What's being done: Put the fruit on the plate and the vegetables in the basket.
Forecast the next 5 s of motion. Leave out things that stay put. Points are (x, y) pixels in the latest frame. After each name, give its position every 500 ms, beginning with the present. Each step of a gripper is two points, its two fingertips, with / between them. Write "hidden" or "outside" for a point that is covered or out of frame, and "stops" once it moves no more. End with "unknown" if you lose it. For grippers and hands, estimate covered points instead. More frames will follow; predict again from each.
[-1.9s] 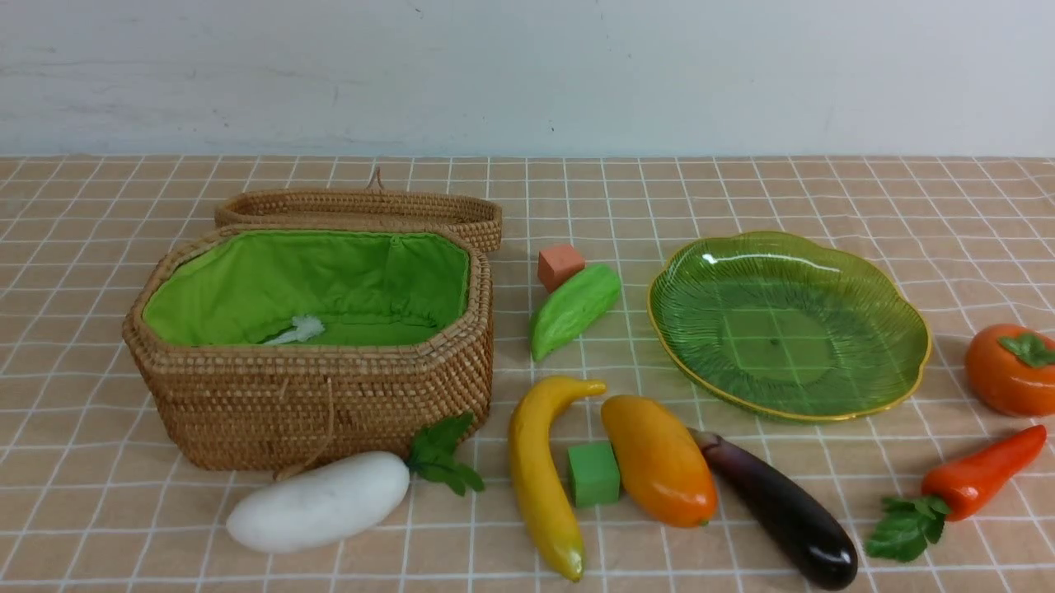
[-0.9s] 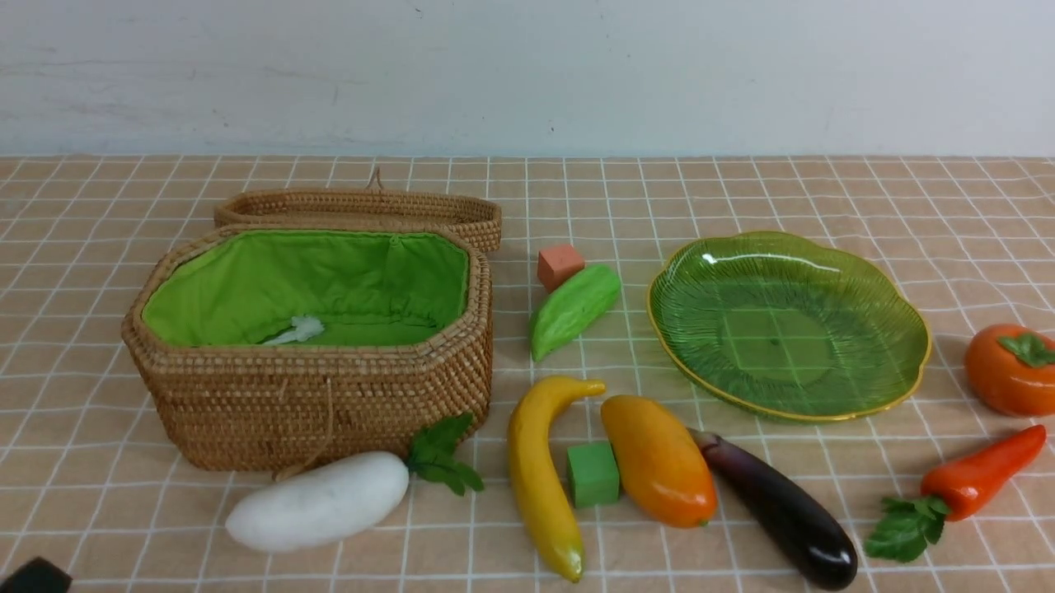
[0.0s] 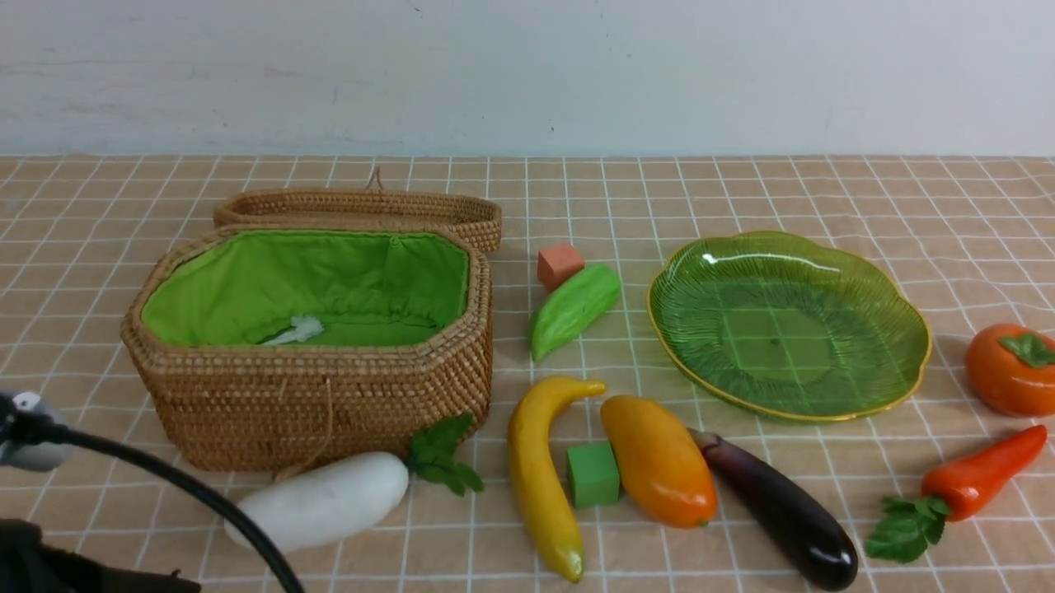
white radish with leaves: (340, 493) (340, 493) (340, 493) (339, 493) (338, 498) (341, 525) (313, 469) (297, 367) (315, 294) hidden (343, 338)
robot's left gripper: outside outside (303, 464)/(326, 503) (337, 461)/(357, 524) (336, 481)/(351, 544) (362, 500)/(375, 573) (361, 539)/outside (318, 181)/(364, 257) (314, 234)/(347, 307) (371, 348)/(401, 361) (547, 533)/(598, 558)

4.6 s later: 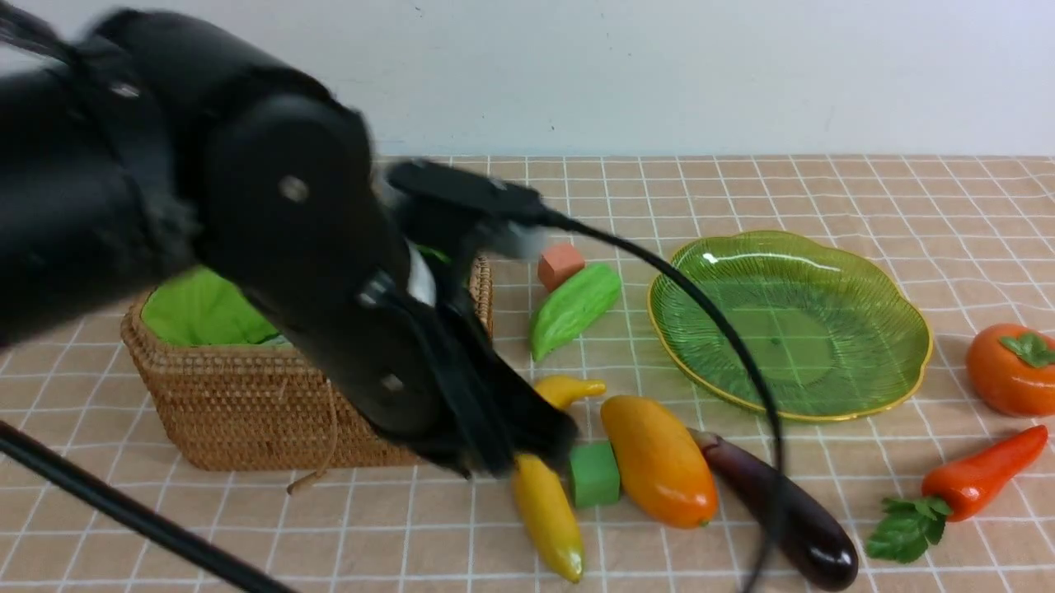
yellow banana: (539, 471) (539, 471) (554, 479) (577, 343) (828, 266) (831, 294) (802, 315) stops
green gourd: (575, 310) hidden (575, 310) hidden (575, 310) (575, 310) (575, 310) (575, 310) (573, 309) (575, 294) (597, 246)
orange mango: (658, 460) (661, 460) (708, 471) (701, 481) (710, 478) stops
green cube: (593, 473) hidden hidden (620, 483) stops
robot's left gripper: (463, 439)/(467, 440) (535, 511)/(604, 536) (533, 513)/(573, 521) (522, 389)/(566, 392) (788, 307)/(834, 329) (743, 344)/(773, 366) (730, 275)/(802, 316) (572, 260)/(618, 288) (550, 291)/(596, 331) (542, 307)/(579, 333) (565, 245)/(614, 275)

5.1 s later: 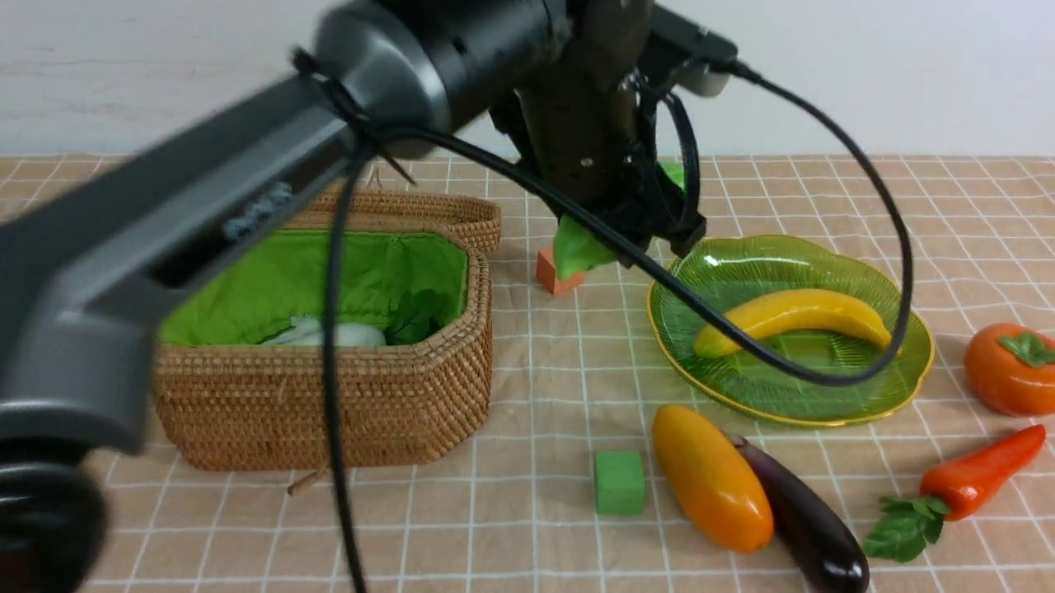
yellow banana: (798, 318) (798, 318) (798, 318) (798, 318) (798, 318) (798, 318) (798, 318) (798, 318) (789, 311) (782, 304) (781, 303)
green gourd: (615, 219) (445, 259) (343, 283) hidden hidden hidden hidden hidden hidden hidden hidden
orange mango: (712, 478) (712, 478) (712, 478) (712, 478) (712, 478) (713, 476) (715, 457) (762, 377) (816, 343) (795, 353) (783, 339)
robot's left gripper: (574, 218)/(624, 254) (292, 247)/(321, 299) (263, 247)/(314, 320) (321, 258)/(321, 258) (189, 512)/(189, 512) (162, 510)/(162, 510) (161, 519)/(161, 519) (162, 515)/(162, 515) (164, 489)/(164, 489) (162, 481)/(163, 482) (160, 490)/(161, 491)
robot's right gripper: outside outside outside (987, 514)/(1023, 501) (736, 476)/(777, 464) (672, 475)/(732, 446) (656, 478)/(712, 453) (715, 325)/(780, 311) (772, 316)/(845, 307) (823, 402)/(891, 393) (774, 533)/(829, 511)

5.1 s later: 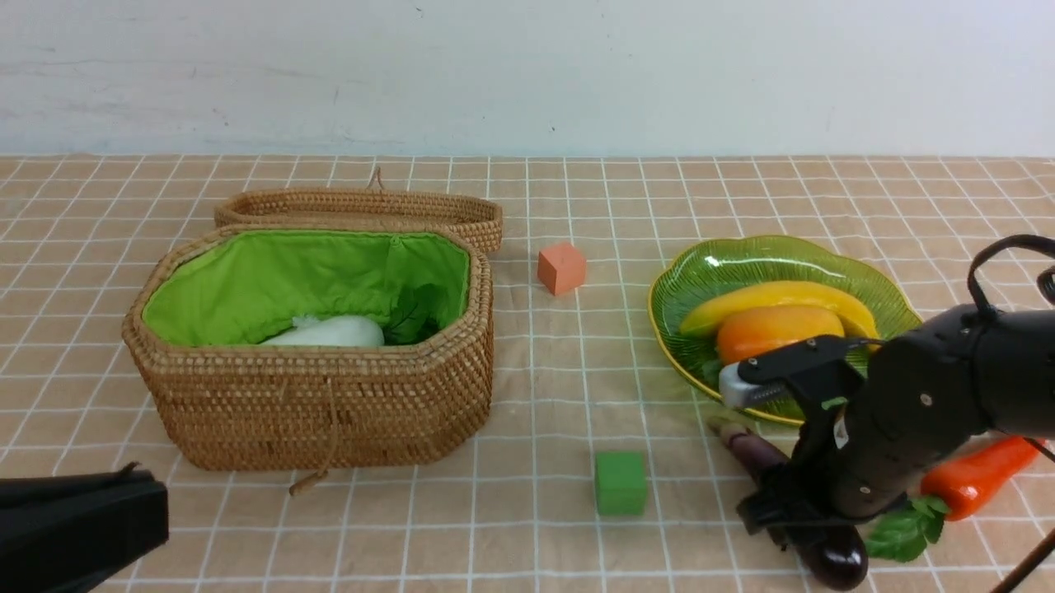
purple eggplant: (796, 504) (570, 300) (305, 283) (335, 282) (338, 292) stops
carrot with leaves: (964, 486) (964, 486) (964, 486) (964, 486) (964, 486) (958, 484) (964, 493) (910, 418) (484, 285) (324, 276) (323, 321)
robot's left gripper: (159, 501)/(160, 502) (115, 476)/(117, 477) (36, 399)/(39, 400) (92, 435)/(96, 437) (156, 510)/(160, 515) (159, 512)/(163, 518) (156, 536)/(160, 543) (145, 522)/(150, 529) (9, 382)/(17, 385) (10, 382)/(17, 384) (57, 358)/(63, 360)
robot's right gripper: (773, 535)/(821, 515) (540, 339)/(586, 309) (292, 270)/(342, 208) (525, 146)/(556, 122) outside (900, 459)/(987, 494) (909, 507)/(968, 529) (856, 445)/(923, 463) (359, 235)/(382, 178) (379, 297)/(380, 236) (532, 128)/(563, 46)

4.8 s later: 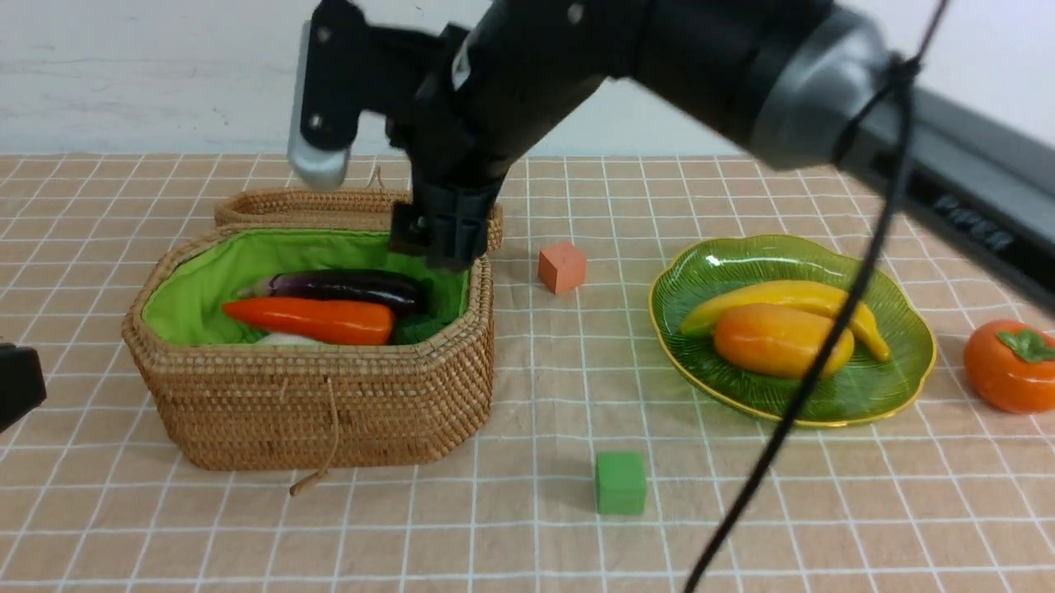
orange persimmon: (1012, 366) (1012, 366) (1012, 366) (1007, 363) (993, 355) (1016, 327) (928, 272) (885, 323) (882, 335) (879, 346) (877, 355)
robot's left gripper: (21, 369)/(28, 371) (145, 439)/(145, 439) (178, 499)/(178, 499) (177, 525)/(177, 525) (178, 525)/(178, 525) (179, 521)/(179, 521) (180, 499)/(180, 499) (180, 498)/(180, 499) (106, 478)/(106, 478) outside outside
robot's right gripper: (400, 253)/(405, 155) (937, 44)/(968, 29) (1049, 339)/outside (1015, 352)/outside (995, 337)/(1044, 383) (1023, 324)/outside (930, 255)/(976, 278) (883, 285)/(959, 305) (1036, 259)/outside outside outside

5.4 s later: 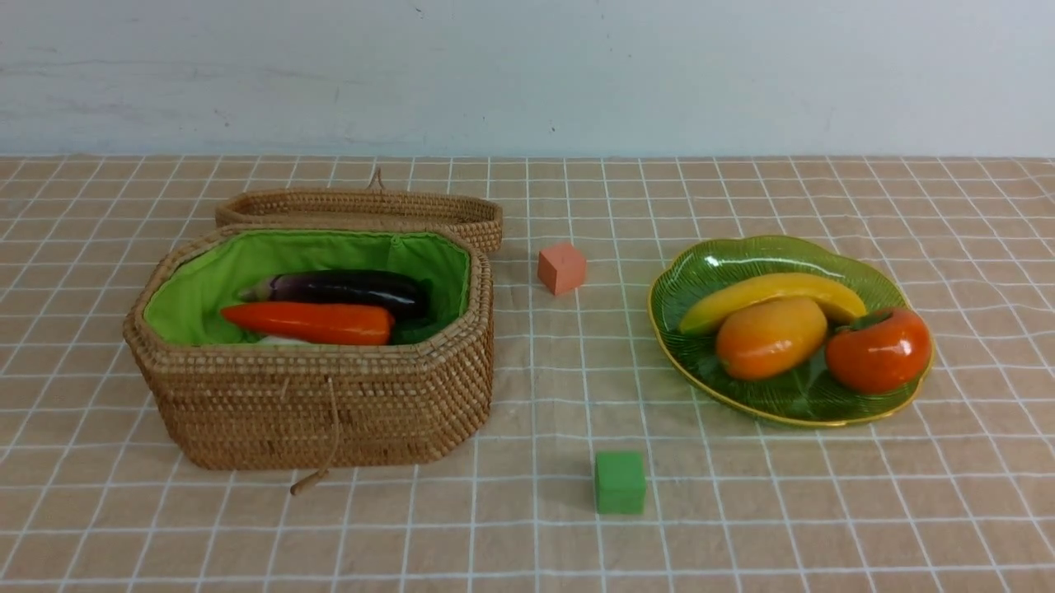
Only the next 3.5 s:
robot's left gripper: outside outside outside (115, 575)/(115, 575) outside stops

